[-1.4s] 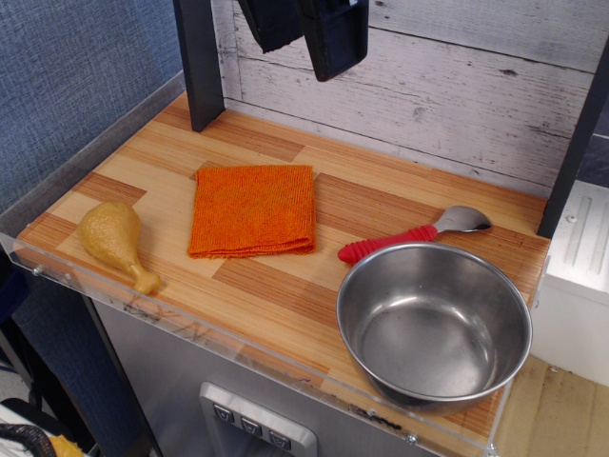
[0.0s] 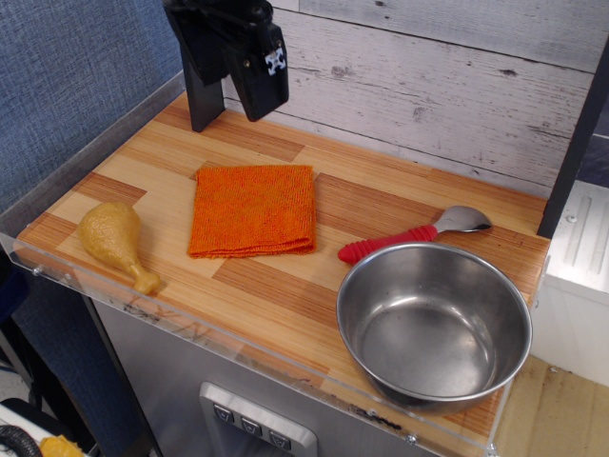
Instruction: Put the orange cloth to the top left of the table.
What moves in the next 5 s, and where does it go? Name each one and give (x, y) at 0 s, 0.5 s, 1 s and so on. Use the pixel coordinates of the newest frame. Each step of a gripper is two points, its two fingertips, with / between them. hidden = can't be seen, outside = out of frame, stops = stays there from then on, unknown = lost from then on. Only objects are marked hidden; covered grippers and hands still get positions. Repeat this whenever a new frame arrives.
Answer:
orange cloth: (253, 210) (253, 210) (253, 210) (253, 210) (257, 203) (268, 181) (266, 155) (256, 142) (246, 143) (239, 145) (239, 147)
black robot gripper: (218, 80)/(267, 112) (226, 117)/(271, 150) (235, 153)/(275, 187) (243, 190)/(279, 224) (249, 191)/(284, 223) (259, 171)/(294, 199) (256, 144)/(291, 170) (245, 131)/(281, 155) (235, 133)/(270, 157) (227, 133)/(261, 155) (225, 115)/(260, 135)

